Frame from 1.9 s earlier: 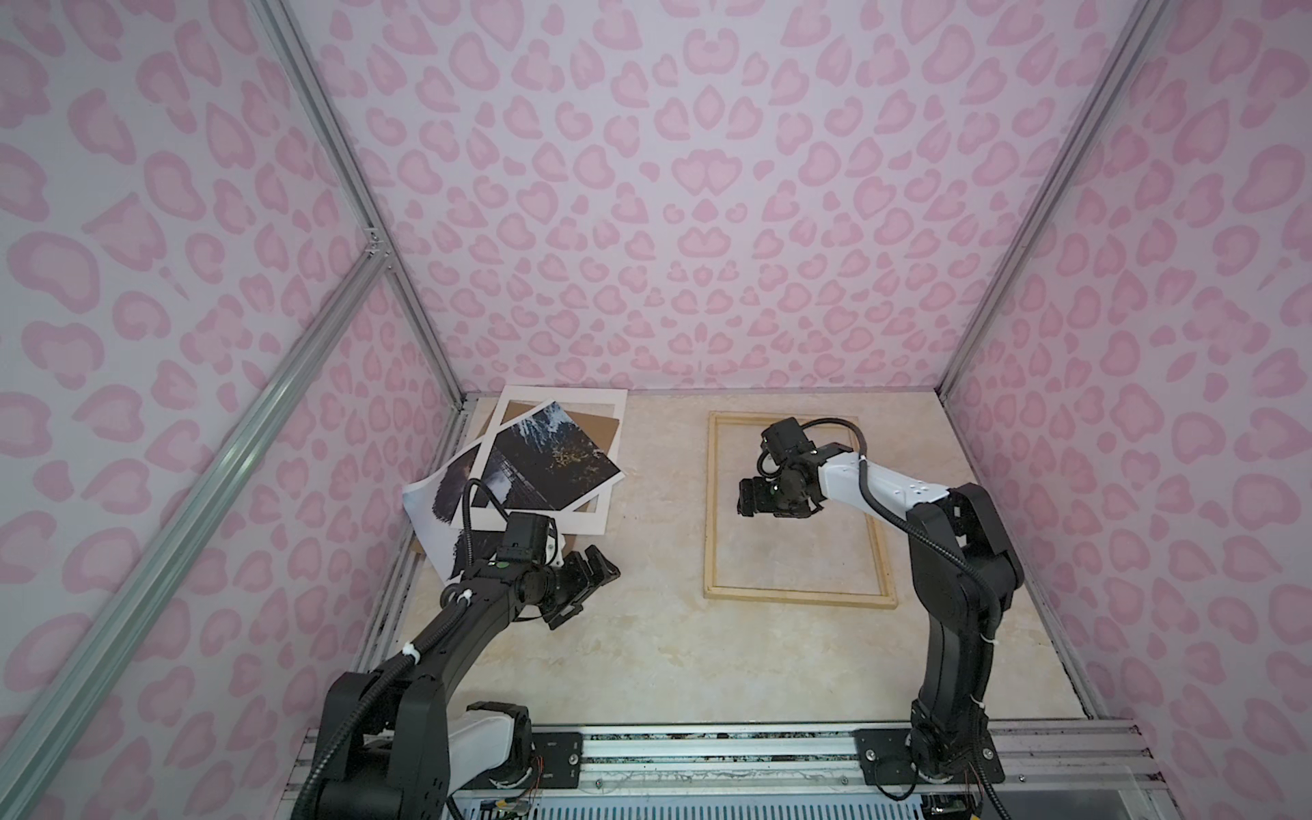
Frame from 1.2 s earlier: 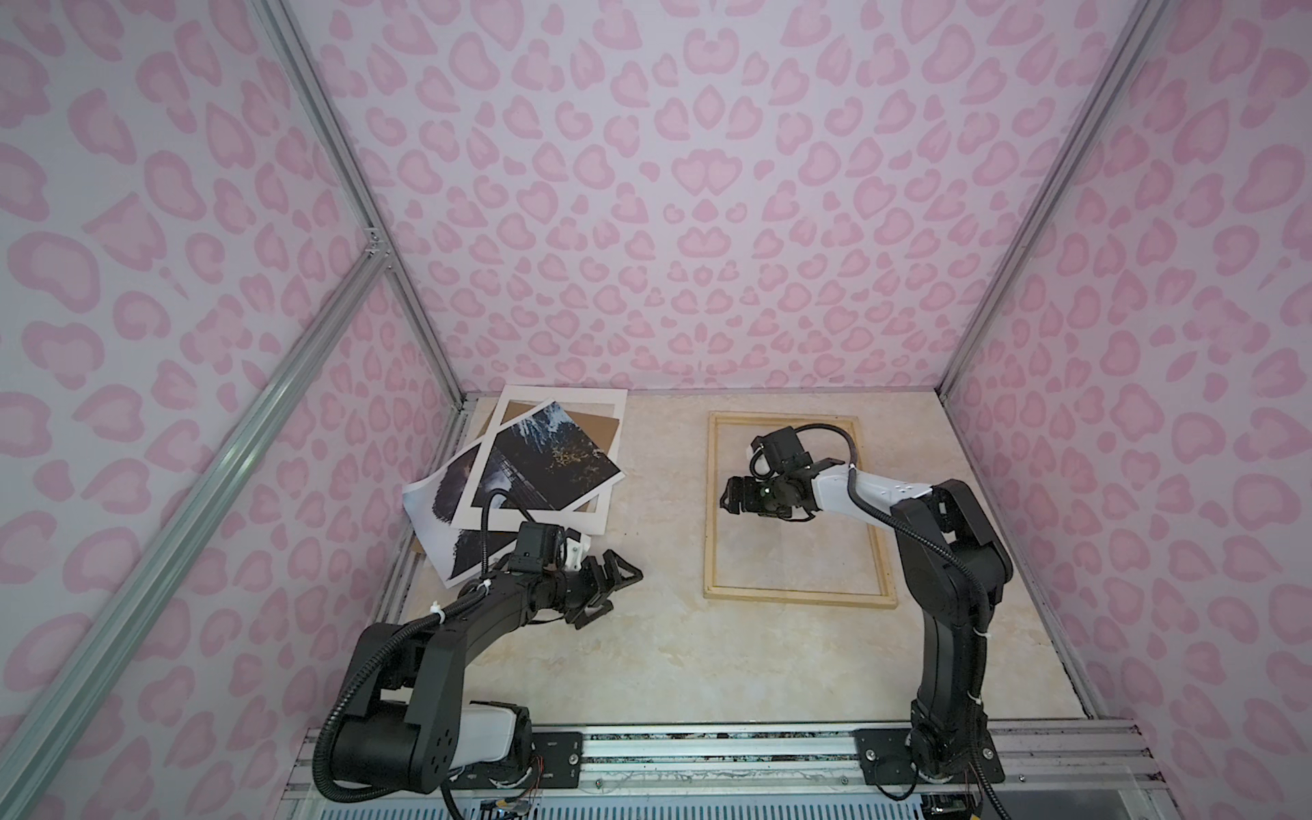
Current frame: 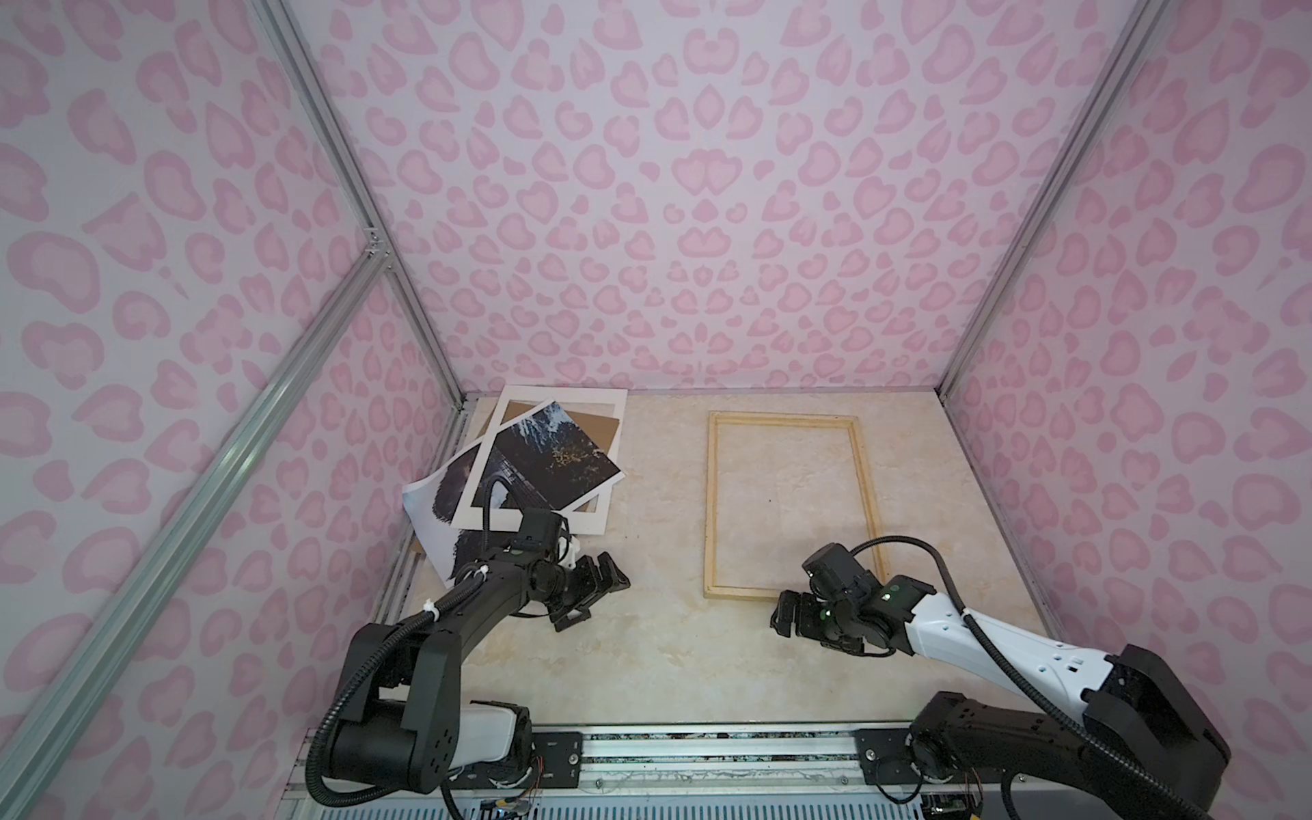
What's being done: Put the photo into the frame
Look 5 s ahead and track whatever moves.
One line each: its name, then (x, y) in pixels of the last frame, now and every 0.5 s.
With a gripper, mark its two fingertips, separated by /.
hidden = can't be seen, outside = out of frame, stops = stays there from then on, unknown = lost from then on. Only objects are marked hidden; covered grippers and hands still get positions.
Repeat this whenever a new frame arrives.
wooden picture frame: (791, 506) (791, 502) (790, 492) (789, 482) stops
clear plastic sheet: (689, 574) (689, 574) (689, 574) (689, 574) (695, 574) (687, 572) (681, 566) (679, 564) (672, 557) (666, 536) (582, 427)
robot's left gripper: (591, 614)/(628, 584) (598, 589)/(639, 567) (631, 613)/(675, 595) (602, 602)/(638, 573) (630, 626)/(656, 596) (627, 621)/(647, 583) (628, 574)/(638, 539) (614, 582)/(630, 549) (609, 586)/(615, 576) (601, 519)/(602, 518) (565, 394)/(566, 393)
robot's right gripper: (773, 620)/(822, 634) (755, 586)/(801, 602) (765, 564)/(810, 583) (765, 591)/(811, 606) (735, 584)/(774, 598) (727, 581)/(764, 595) (726, 580)/(760, 594) (726, 579)/(760, 594) (740, 575)/(777, 592) (765, 531)/(810, 541) (738, 541)/(784, 541)

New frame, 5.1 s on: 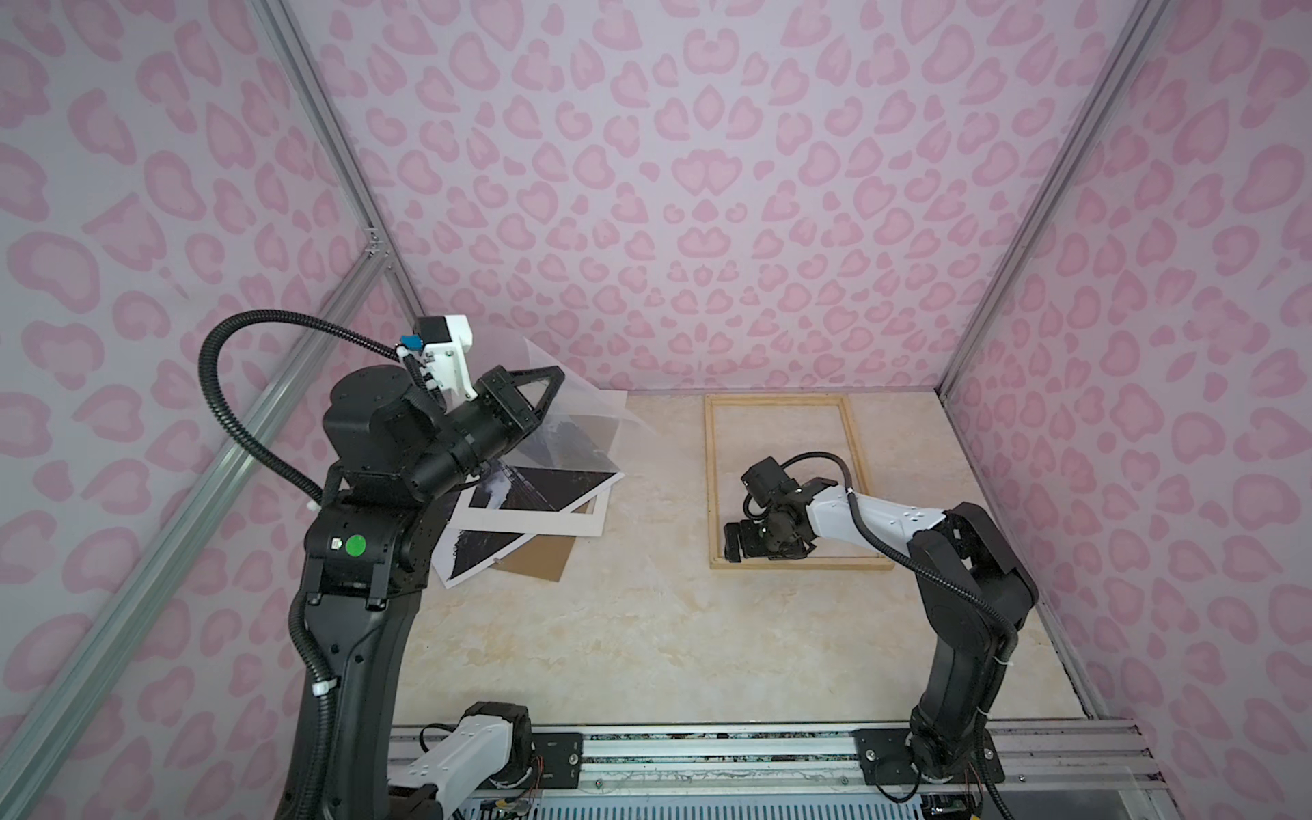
wooden picture frame: (789, 480) (765, 506) (762, 520) (761, 531) stops
clear plastic sheet: (562, 402) (613, 363) (685, 359) (735, 385) (700, 503) (670, 532) (660, 537) (660, 537) (660, 537) (687, 525) (754, 533)
robot's left gripper: (559, 372)/(560, 371) (562, 327)/(563, 325) (630, 301)/(631, 299) (691, 333)/(691, 331) (625, 501)/(626, 500) (591, 543)/(592, 541) (583, 558)/(584, 556) (582, 562)/(583, 561) (583, 565)/(585, 564) (572, 555)/(601, 528) (583, 527)/(620, 512)
robot's right gripper: (729, 554)/(775, 552) (679, 600)/(726, 589) (723, 553)/(768, 560) (793, 508)/(834, 528) (798, 524)/(840, 545) (745, 512)/(778, 530) (713, 508)/(740, 526) (713, 521)/(723, 529) (720, 531)/(721, 532) (745, 502)/(746, 503) (805, 537)/(807, 537)

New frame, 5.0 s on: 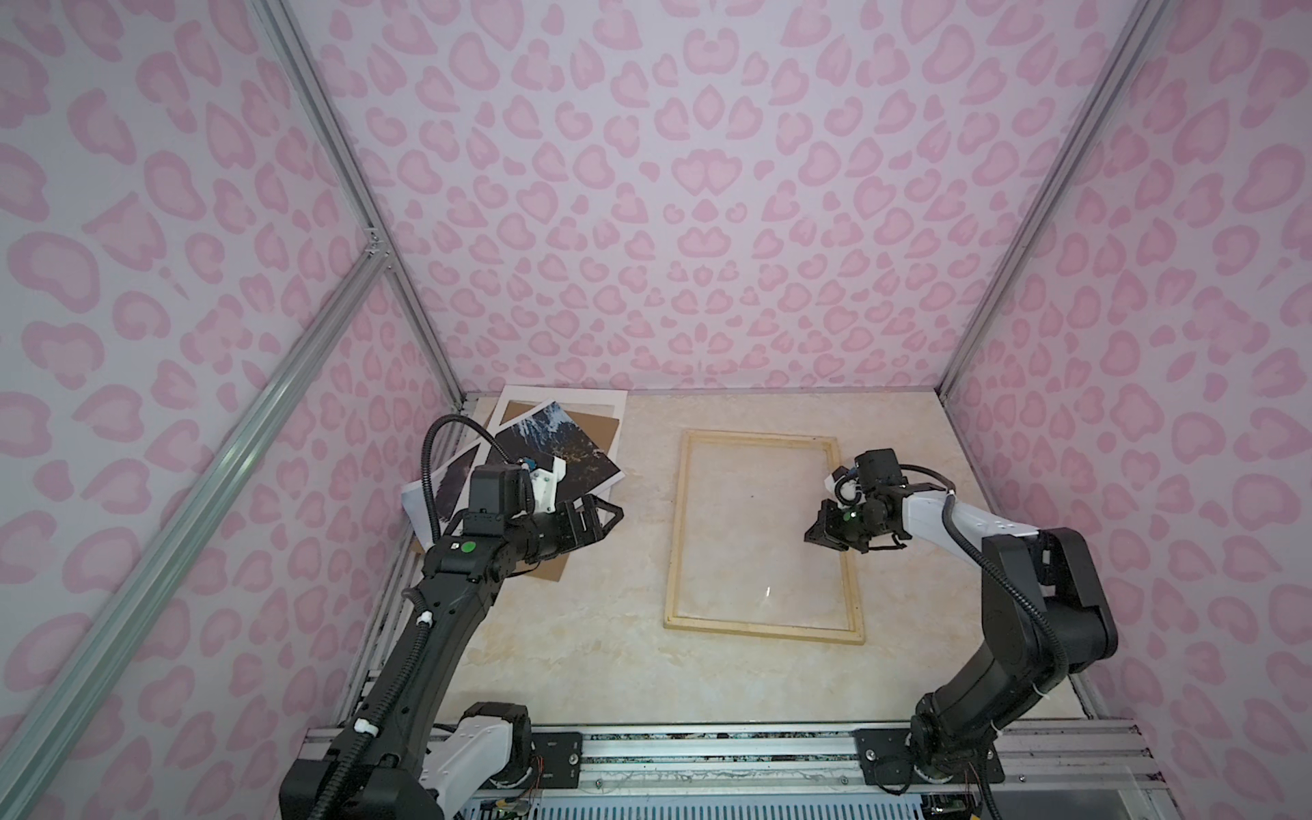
clear plastic sheet: (754, 533) (763, 529) (764, 527) (756, 523) (724, 474) (711, 496) (740, 527) (750, 525) stops
robot's right gripper: (805, 537)/(807, 537) (818, 531)/(819, 532) (823, 531)/(824, 531) (811, 508)/(812, 508) (733, 422)/(735, 422) (738, 464)/(739, 465) (787, 517)/(788, 518) (803, 512)/(804, 512) (810, 521)/(812, 522) stops

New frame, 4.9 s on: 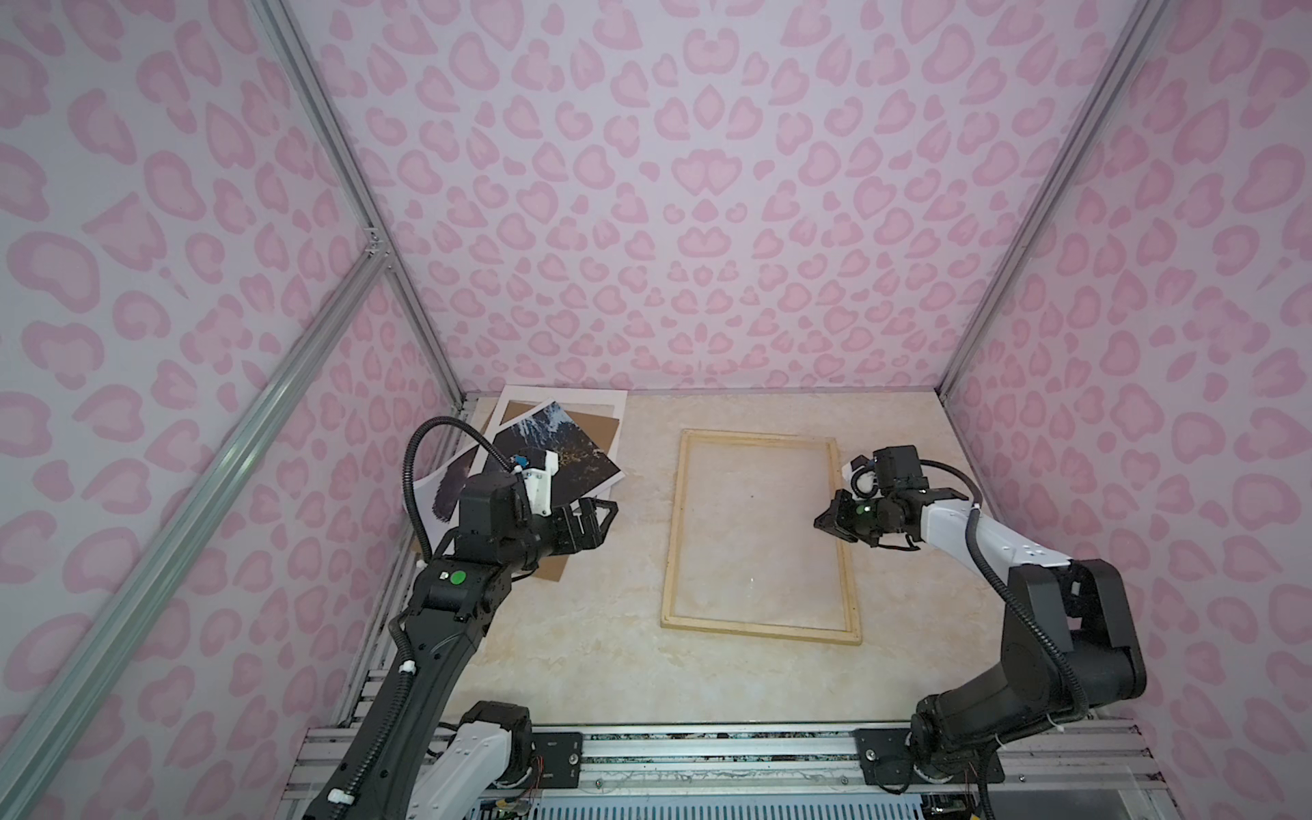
robot's left gripper: (572, 513)/(615, 507) (572, 513)/(615, 506) (571, 513)/(615, 506) (571, 513)/(614, 506) (570, 513)/(613, 505) (555, 519)/(596, 501) (545, 509)/(575, 475) (556, 513)/(584, 480) (602, 522)/(634, 495) (574, 492)/(598, 456) (552, 532)/(573, 492)
robot's right gripper: (815, 522)/(816, 523) (817, 524)/(818, 525) (814, 524)/(816, 525) (807, 526)/(828, 537) (821, 525)/(853, 541) (810, 517)/(855, 534) (713, 507)/(753, 509) (669, 515)/(708, 515) (648, 515)/(685, 516) (616, 526)/(648, 527) (593, 530)/(626, 541)

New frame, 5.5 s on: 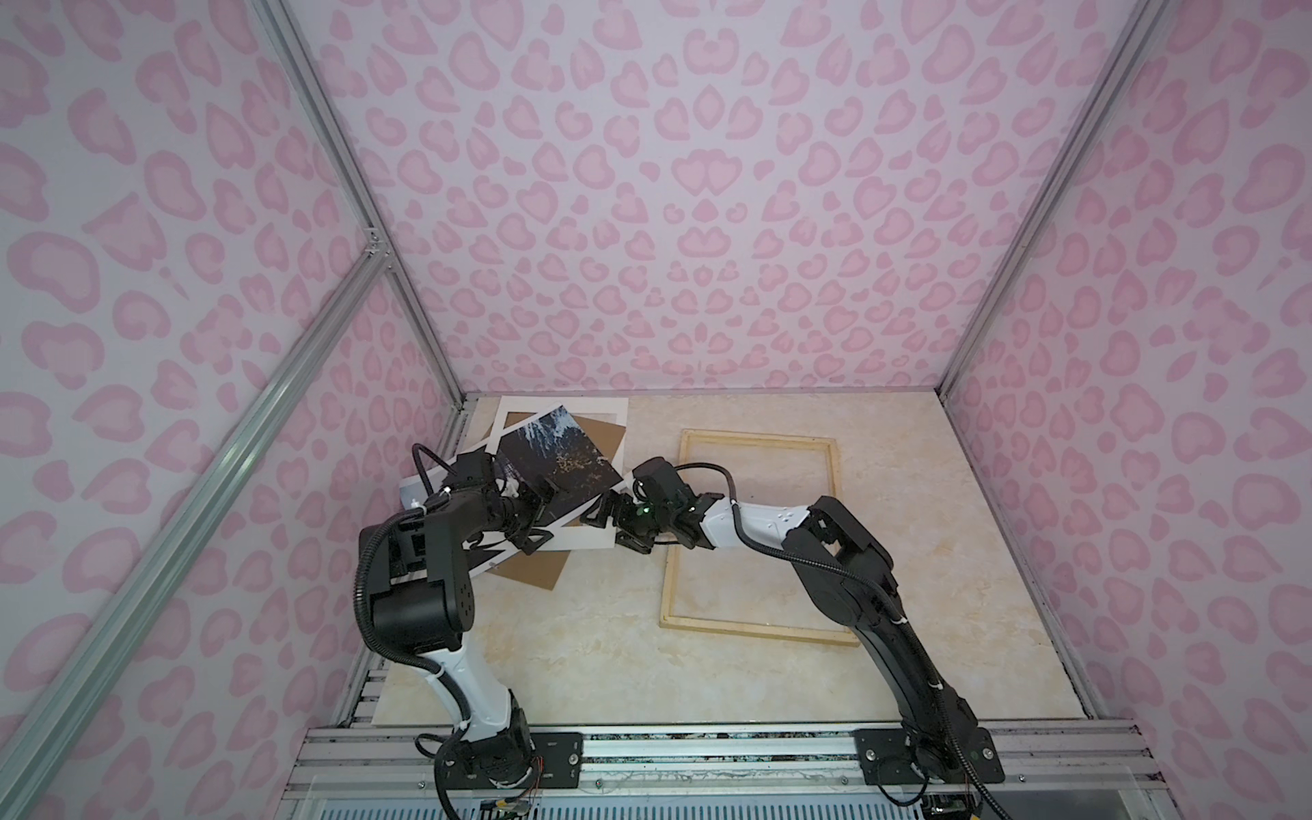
white mat border: (551, 471) (551, 471) (556, 475) (577, 454) (629, 453) (697, 476) (732, 492) (746, 503) (760, 514) (759, 531) (758, 530)
brown backing board: (535, 496) (535, 496) (526, 515) stops
robot's left gripper: (553, 534)/(573, 495) (553, 534)/(573, 495) (542, 486)/(562, 448) (528, 471)/(553, 435) (531, 471)/(555, 435) (548, 498)/(574, 465) (586, 507)/(616, 482) (592, 519)/(623, 495) stops
robot's right gripper: (582, 519)/(614, 539) (599, 518)/(609, 525) (608, 495)/(609, 496) (612, 444)/(613, 445) (627, 436)/(629, 436) (743, 508)/(744, 509) (800, 538)/(802, 539) (764, 482)/(766, 483) (826, 546)/(827, 547) (829, 584)/(831, 585) (832, 571)/(834, 571)

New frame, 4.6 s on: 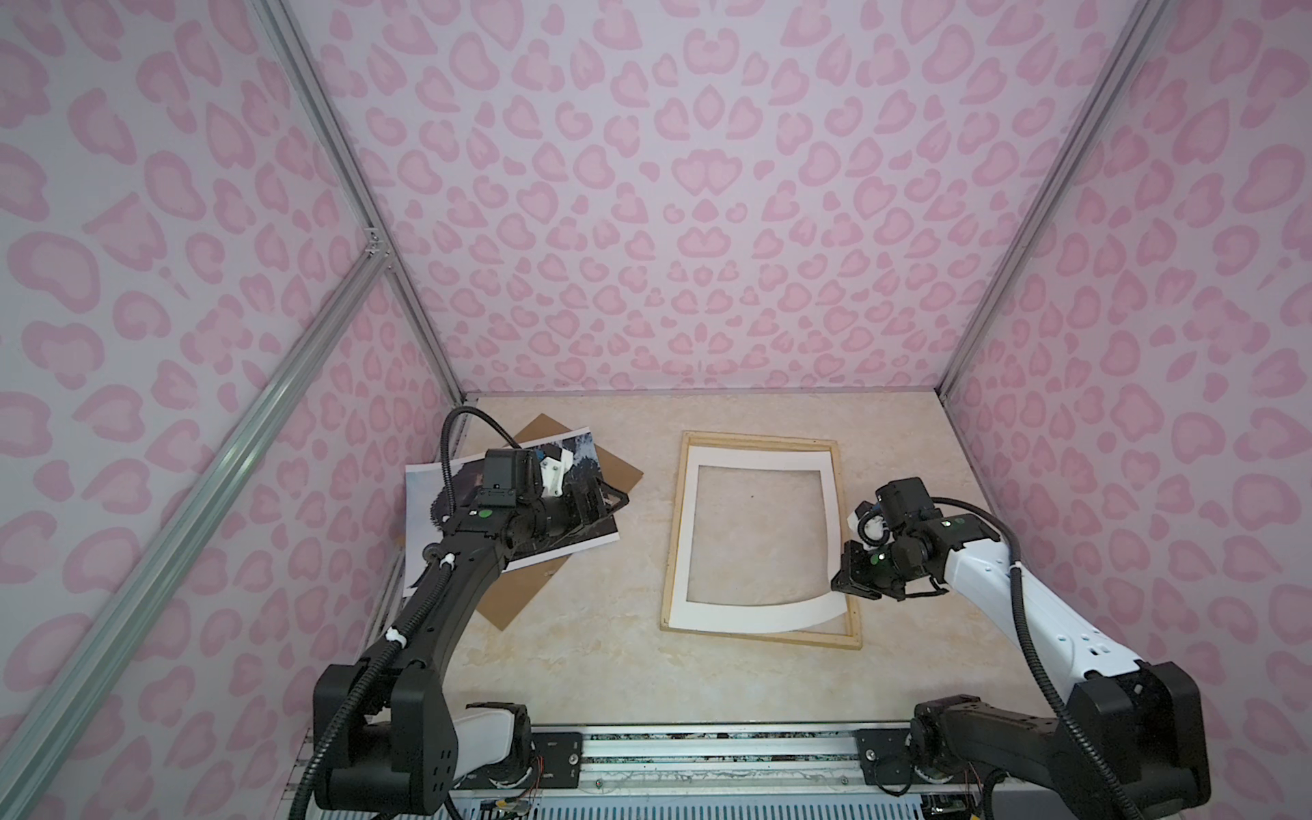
wooden picture frame: (761, 535) (761, 535) (759, 536) (757, 537) (753, 535) (752, 535) (751, 532) (747, 518) (746, 504) stops
clear plastic sheet: (761, 535) (761, 535) (759, 536) (757, 537) (753, 535) (752, 535) (751, 532) (747, 518) (746, 504) stops
white mat border: (758, 535) (758, 529) (757, 531) (755, 532) (753, 531) (752, 535) (751, 532) (747, 518) (746, 504) stops
robot's left gripper: (595, 520)/(626, 498) (596, 521)/(627, 500) (596, 523)/(627, 501) (596, 523)/(627, 501) (596, 523)/(627, 501) (614, 542)/(650, 523) (638, 566)/(677, 548) (667, 546)/(699, 520) (598, 515)/(629, 483) (534, 523)/(555, 482) (538, 530)/(558, 490)
robot's right gripper: (832, 585)/(833, 585) (831, 569)/(832, 570) (829, 588)/(830, 588) (822, 587)/(824, 587) (816, 589)/(832, 596) (828, 556)/(872, 583) (805, 530)/(844, 554) (795, 482)/(831, 506) (774, 472)/(816, 489) (614, 518)/(650, 517) (595, 526)/(629, 528)

